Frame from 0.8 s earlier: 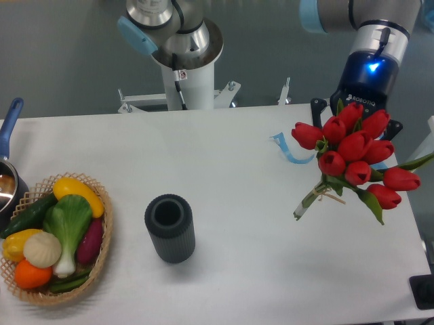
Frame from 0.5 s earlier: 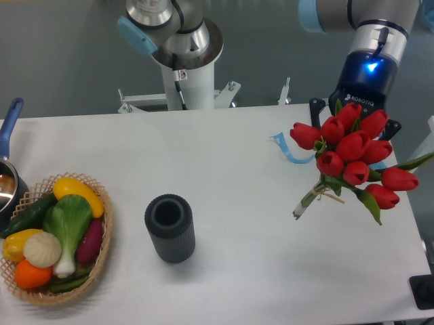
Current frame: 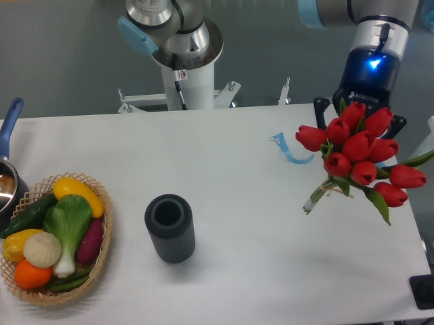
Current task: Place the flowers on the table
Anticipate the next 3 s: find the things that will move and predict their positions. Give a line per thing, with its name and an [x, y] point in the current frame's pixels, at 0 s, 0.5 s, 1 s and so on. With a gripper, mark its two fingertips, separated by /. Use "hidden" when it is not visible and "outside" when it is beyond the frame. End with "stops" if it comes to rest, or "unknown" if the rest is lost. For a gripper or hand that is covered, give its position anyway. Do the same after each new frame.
red tulip bouquet: [360, 158] [340, 179] [320, 199] [303, 220] [291, 240] [282, 249] [279, 251]
gripper: [350, 173]/[326, 166] [360, 174]/[336, 170] [330, 188]/[310, 185] [322, 198]/[305, 194] [305, 227]/[291, 221] [293, 238]/[279, 231] [301, 241]/[266, 224]

